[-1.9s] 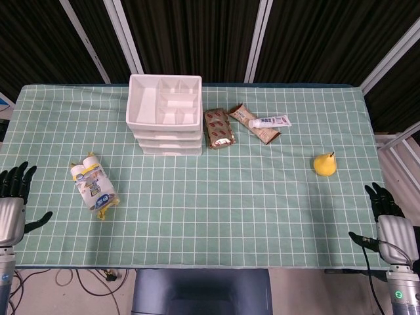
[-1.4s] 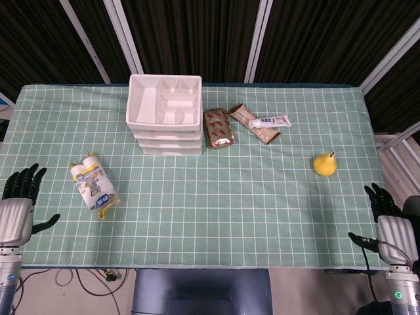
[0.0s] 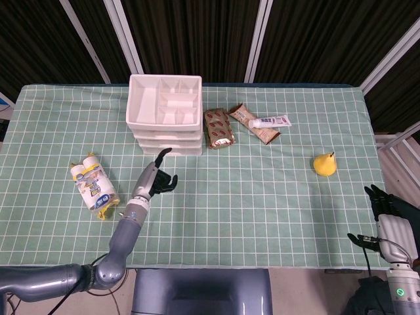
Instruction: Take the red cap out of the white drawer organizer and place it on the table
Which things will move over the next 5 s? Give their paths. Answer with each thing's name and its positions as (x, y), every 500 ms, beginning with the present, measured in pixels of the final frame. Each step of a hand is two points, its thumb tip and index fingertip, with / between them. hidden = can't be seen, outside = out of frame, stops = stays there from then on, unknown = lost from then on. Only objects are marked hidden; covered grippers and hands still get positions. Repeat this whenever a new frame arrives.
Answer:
left robot hand: (176, 176)/(171, 149) (178, 167)/(172, 141) (178, 162)/(171, 137) (182, 160)/(176, 136) (184, 158)/(178, 136) (184, 161)/(180, 140) (183, 164)/(181, 144) (181, 164)/(181, 145) (179, 165)/(181, 145) (162, 152)/(166, 132) (152, 149)/(157, 131)

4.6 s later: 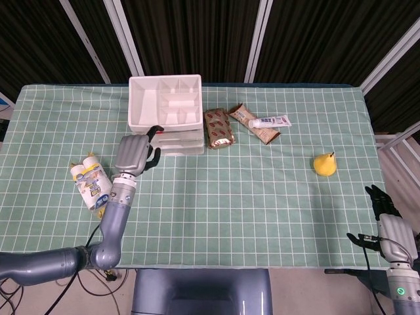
red cap: (159, 130) (159, 129) (157, 130) (156, 136) (157, 142) (156, 152) (155, 159) stops
clear plastic drawer: (167, 118) (167, 118) (167, 119) (167, 124) (167, 131) (167, 140) (167, 146) stops
green and white tube: hidden hidden hidden hidden (173, 126) (172, 133) (161, 147) (154, 155) (154, 155) hidden hidden
tiny soccer ball: hidden hidden hidden (144, 142) (145, 148) (142, 156) (142, 162) (143, 164) hidden hidden hidden
left robot hand: (158, 149)/(163, 129) (151, 148)/(156, 131) (148, 149)/(152, 133) (146, 148)/(149, 139) (148, 153)/(151, 147) (145, 162)/(149, 157) (145, 168)/(148, 162) (149, 168)/(152, 153) (152, 164)/(159, 145) (157, 161)/(169, 147) (159, 161)/(169, 153)

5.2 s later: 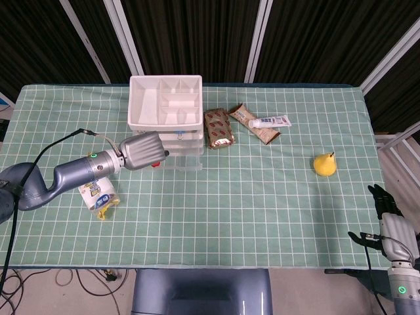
red cap: (154, 161) (154, 161) hidden hidden hidden hidden hidden hidden hidden (164, 217) (164, 217)
left robot hand: (158, 161)/(167, 155) (157, 163)/(170, 156) (156, 164)/(169, 159) (156, 164)/(163, 159) (158, 160)/(167, 155) (165, 157)/(176, 152) (167, 188)/(178, 183) (164, 215)/(175, 211) (162, 219)/(173, 215) (163, 216)/(180, 208) (150, 201)/(166, 178)

